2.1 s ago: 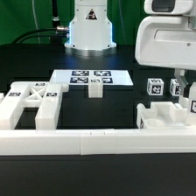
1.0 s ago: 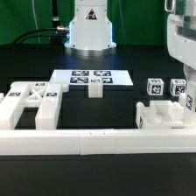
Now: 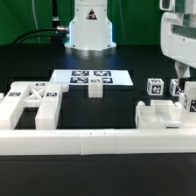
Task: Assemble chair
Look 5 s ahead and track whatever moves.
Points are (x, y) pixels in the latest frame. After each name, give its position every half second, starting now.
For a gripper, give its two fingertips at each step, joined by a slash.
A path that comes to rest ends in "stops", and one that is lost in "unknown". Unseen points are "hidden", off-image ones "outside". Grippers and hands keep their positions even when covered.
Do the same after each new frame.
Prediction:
gripper: (187, 90)/outside (182, 81)/outside (173, 68)/outside (132, 71)/(169, 70) (126, 72)/(163, 72) (87, 75)/(119, 77) (82, 79)/(113, 80) (80, 83)/(110, 82) (81, 84)/(112, 82) (81, 86)/(111, 85) (80, 86)/(110, 86)

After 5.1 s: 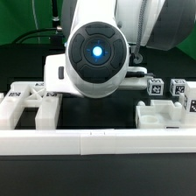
white chair leg: hidden hidden hidden hidden (114, 73) (122, 77) (126, 79) (131, 80) (143, 78) (149, 85) (157, 93)
gripper: (80, 86)/(110, 86) (89, 86)/(102, 86) (96, 75)/(109, 75) (95, 74)/(109, 74) (106, 71)/(121, 71) (117, 68)/(134, 68) (118, 70)/(136, 70) (119, 68)/(137, 68) (134, 64)/(153, 64) (139, 72)/(159, 72) (148, 80)/(167, 80)

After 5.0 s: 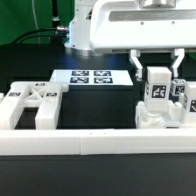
white chair leg: (157, 93) (156, 88) (153, 92) (151, 96) (151, 98) (151, 98) (150, 98) (150, 98) (150, 98) (150, 98) (144, 98)
white chair leg: (193, 103) (193, 103) (192, 103) (191, 102) (189, 100) (188, 100) (188, 100) (188, 100) (188, 100) (188, 100) (186, 100)
white chair seat: (168, 118) (168, 118) (168, 118) (166, 117) (163, 116) (162, 116) (162, 116) (162, 116) (162, 116) (162, 116) (160, 117)
gripper: (148, 80)/(167, 80) (147, 73)/(166, 73) (144, 78)/(162, 78) (142, 83)/(160, 83) (142, 85)/(160, 86) (134, 85)/(169, 85) (129, 69)/(173, 69) (129, 73)/(172, 72) (124, 79)/(166, 77) (124, 86)/(166, 83) (134, 85)/(153, 84)

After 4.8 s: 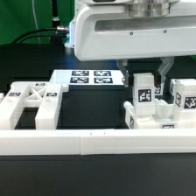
white chair leg: (144, 98) (143, 97) (145, 97) (146, 97) (146, 99) (146, 99) (146, 99) (146, 99) (145, 99) (145, 99) (149, 100)
gripper: (129, 86)/(158, 84) (133, 85)/(152, 84) (137, 83)/(155, 86) (141, 82)/(155, 88) (138, 84)/(148, 90) (136, 82)/(154, 92) (128, 82)/(163, 90) (125, 85)/(169, 88) (120, 87)/(163, 86) (131, 87)/(152, 86) (135, 86)/(154, 87)

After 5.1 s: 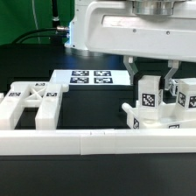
white chair leg: (150, 100) (154, 101) (156, 101) (155, 101) (155, 101) (155, 101) (155, 101) (153, 101) (156, 101) (159, 102) (162, 102)
white chair leg: (188, 99) (190, 99) (190, 99) (190, 99) (190, 99) (190, 99) (190, 99) (188, 99) (187, 97) (186, 96) (186, 95)
gripper: (139, 85)/(158, 88) (148, 85)/(162, 89) (152, 84)/(163, 91) (144, 83)/(175, 93) (137, 85)/(180, 90) (135, 88)/(179, 88) (132, 90)/(173, 87) (143, 89)/(163, 88) (147, 88)/(166, 89) (150, 87)/(167, 91) (152, 87)/(166, 92)

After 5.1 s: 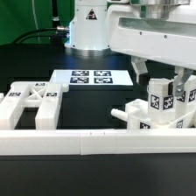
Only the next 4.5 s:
white chair leg: (162, 103) (162, 103) (162, 103) (159, 103) (154, 103) (153, 103) (153, 103) stops
gripper: (149, 86)/(170, 93) (140, 86)/(181, 93) (137, 90)/(181, 91) (136, 93)/(175, 89) (146, 92)/(164, 90) (143, 91)/(163, 92) (146, 91)/(164, 95) (139, 89)/(173, 97) (135, 91)/(179, 93) (132, 95)/(173, 91)

